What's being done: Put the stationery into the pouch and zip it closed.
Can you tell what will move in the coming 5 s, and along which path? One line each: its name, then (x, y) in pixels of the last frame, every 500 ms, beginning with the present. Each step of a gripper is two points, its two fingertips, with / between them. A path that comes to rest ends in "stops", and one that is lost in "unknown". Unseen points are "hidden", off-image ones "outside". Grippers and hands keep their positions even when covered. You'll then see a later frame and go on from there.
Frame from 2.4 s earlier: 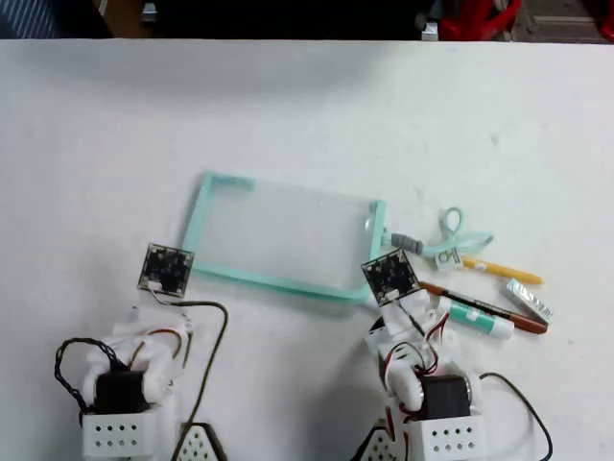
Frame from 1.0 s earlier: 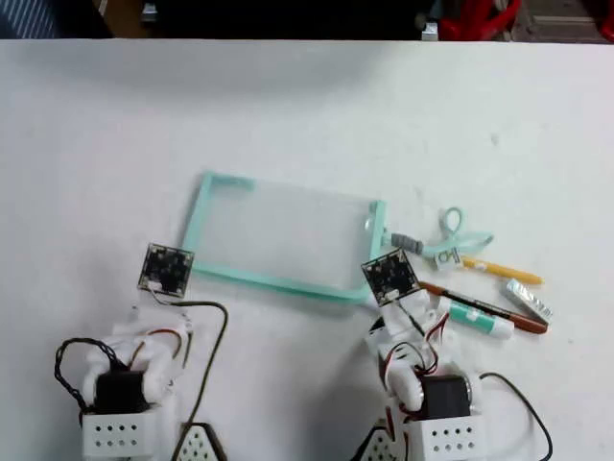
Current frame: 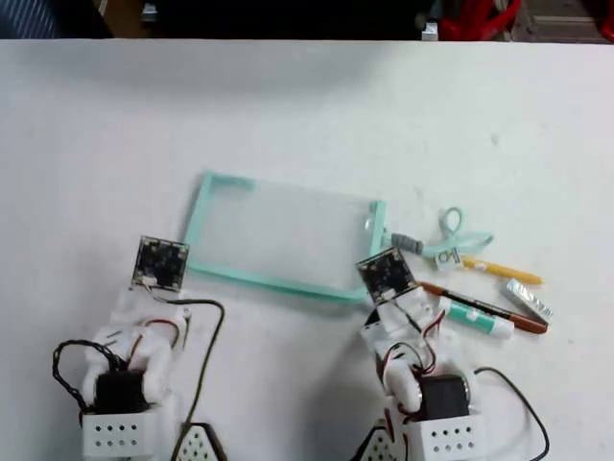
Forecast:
left gripper: (166, 263)/(172, 264) (173, 243)/(178, 245) (176, 206)/(182, 207) (183, 205)/(196, 208) (191, 214)/(212, 220) (197, 235)/(223, 243) (185, 230)/(219, 238) (148, 213)/(181, 213) (164, 215)/(200, 218) (179, 217)/(219, 223) (225, 241)/(263, 261)
right gripper: (389, 300)/(395, 297) (411, 291)/(418, 289) (414, 289)/(421, 287) (409, 291)/(416, 289) (402, 293)/(409, 291) (423, 297)/(432, 294) (405, 252)/(429, 239) (399, 235)/(438, 222) (399, 242)/(428, 225) (399, 248)/(418, 229) (407, 214)/(415, 206)

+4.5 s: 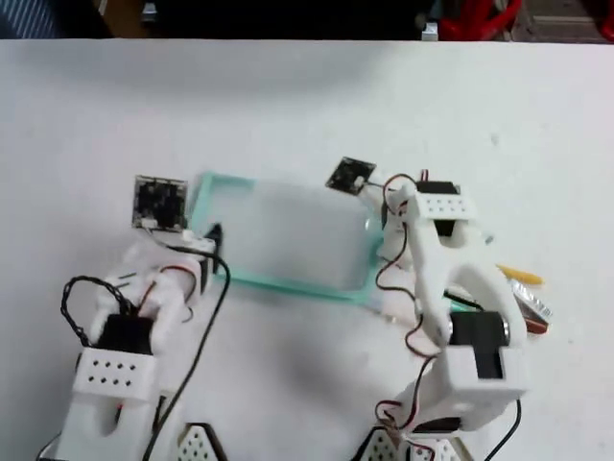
mesh pouch with teal trim: (284, 238) (284, 239) (261, 217) (307, 187) (255, 192) (247, 206) (247, 212) (275, 203) (285, 189) (237, 197) (279, 214)
left gripper: (179, 217)/(219, 223) (225, 241)/(263, 261) (235, 260)/(271, 285) (190, 239)/(237, 255) (174, 234)/(223, 246) (177, 230)/(225, 241) (167, 226)/(215, 233) (160, 224)/(207, 228) (183, 231)/(230, 241) (222, 244)/(269, 265) (189, 232)/(240, 244)
right gripper: (399, 248)/(418, 229) (407, 214)/(415, 206) (376, 160)/(387, 153) (326, 109)/(339, 102) (303, 106)/(316, 98) (303, 144)/(316, 137) (266, 181)/(275, 170) (304, 170)/(312, 160) (348, 140)/(358, 133) (267, 158)/(279, 148) (252, 179)/(272, 157)

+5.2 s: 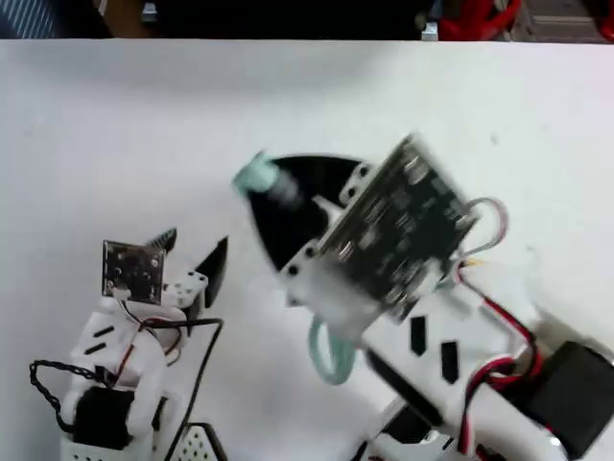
mesh pouch with teal trim: (296, 221) (263, 182) (282, 186) (277, 190) (272, 195) (267, 199) (261, 188) (254, 178) (268, 178) (287, 191) (287, 195)
left gripper: (177, 228)/(228, 236) (175, 228)/(226, 234) (175, 230)/(226, 237) (203, 238)/(248, 253) (232, 245)/(269, 269) (261, 252)/(290, 285) (250, 234)/(273, 262) (239, 216)/(257, 238) (233, 214)/(244, 229) (245, 230)/(257, 241) (246, 220)/(265, 231)
right gripper: (247, 187)/(270, 160) (272, 109)/(284, 103) (289, 132)/(300, 125) (302, 144)/(313, 138) (314, 157)/(325, 151) (327, 169)/(338, 164) (305, 166)/(316, 160) (283, 162)/(295, 156) (309, 157)/(322, 151) (331, 164)/(343, 157) (329, 176)/(340, 169)

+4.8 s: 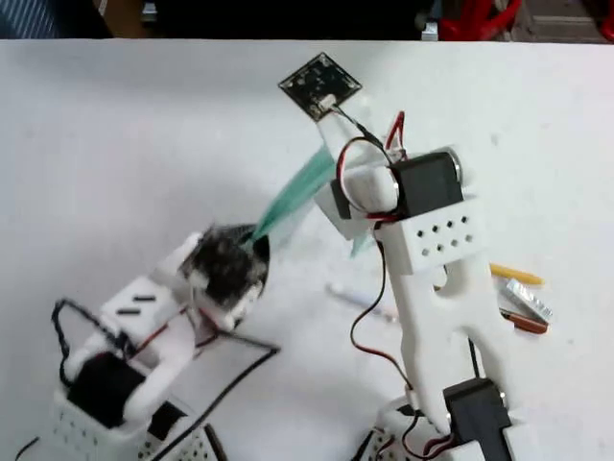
mesh pouch with teal trim: (294, 198) (278, 190) (271, 184) (266, 183) (266, 187) (265, 187) (263, 186) (262, 186) (266, 185) stops
left gripper: (255, 225)/(266, 234) (233, 213)/(263, 227) (237, 210)/(255, 218) (238, 212)/(251, 217) (234, 218)/(251, 224) stops
right gripper: (333, 183)/(343, 177) (323, 165)/(334, 158) (322, 155)/(337, 145) (323, 164)/(364, 136) (316, 186)/(375, 139) (299, 180)/(332, 147) (295, 172)/(319, 148) (290, 165)/(307, 149) (264, 208)/(276, 197) (251, 261)/(262, 249) (341, 220)/(395, 171)

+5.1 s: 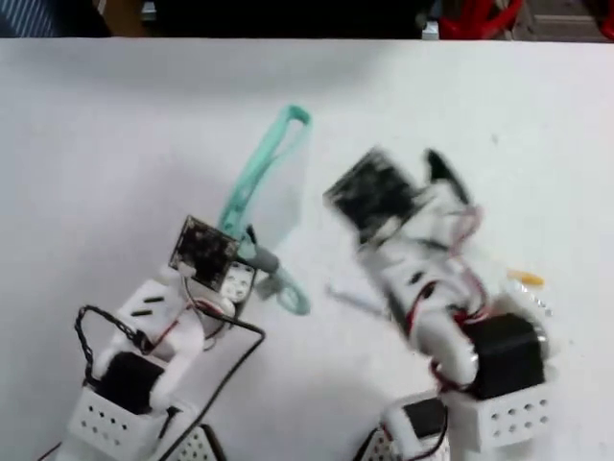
mesh pouch with teal trim: (268, 182) (262, 180) (255, 178) (249, 176) (249, 176) (249, 176) (249, 176) (280, 193) (284, 199) (280, 204) (278, 210)
lavender and pink pen: (388, 310) (388, 310) (388, 310) (388, 310) (388, 310) (388, 310) hidden hidden (351, 117) (336, 114) (310, 108)
left gripper: (234, 218)/(250, 224) (230, 215)/(246, 221) (225, 213)/(241, 218) (221, 210)/(236, 215) (221, 210)/(236, 215) (221, 210)/(236, 215) (221, 210)/(236, 215) (248, 228)/(261, 235) (251, 236)/(264, 243) (248, 239)/(262, 245) (247, 243)/(261, 247)
right gripper: (364, 207)/(429, 149) (359, 240)/(414, 192) (355, 273)/(400, 235) (350, 305)/(386, 279) (351, 309)/(369, 284) (370, 308)/(377, 298) (412, 278)/(421, 272) (427, 228)/(440, 222) (363, 141)/(385, 131) (316, 99)/(340, 88) (291, 92)/(313, 81)

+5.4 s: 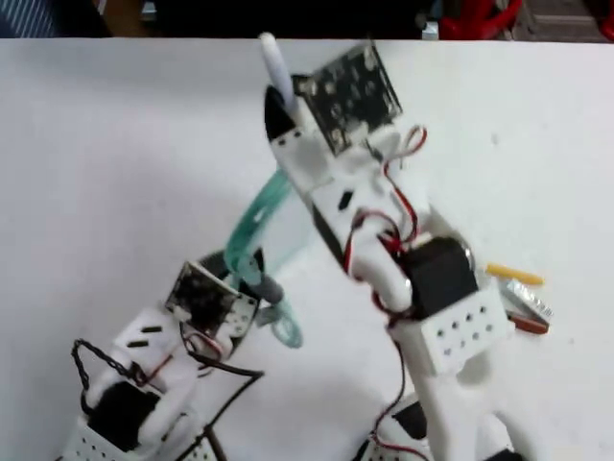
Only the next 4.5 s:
mesh pouch with teal trim: (276, 215) (277, 211) (277, 207) (276, 203) stops
lavender and pink pen: (290, 103) (313, 146) (301, 191) (290, 236) (288, 247) (288, 249) stops
yellow pen: (481, 266) (481, 266) (481, 266) (481, 266) hidden hidden hidden hidden (420, 150) (406, 77)
right gripper: (271, 85)/(291, 76) (299, 117)/(330, 101) (402, 175)/(433, 162) (505, 232)/(535, 224) (508, 244)/(532, 236) (485, 244)/(502, 236) (463, 244)/(472, 236) (455, 189)/(468, 183) (405, 141)/(426, 135) (390, 75)/(415, 74)

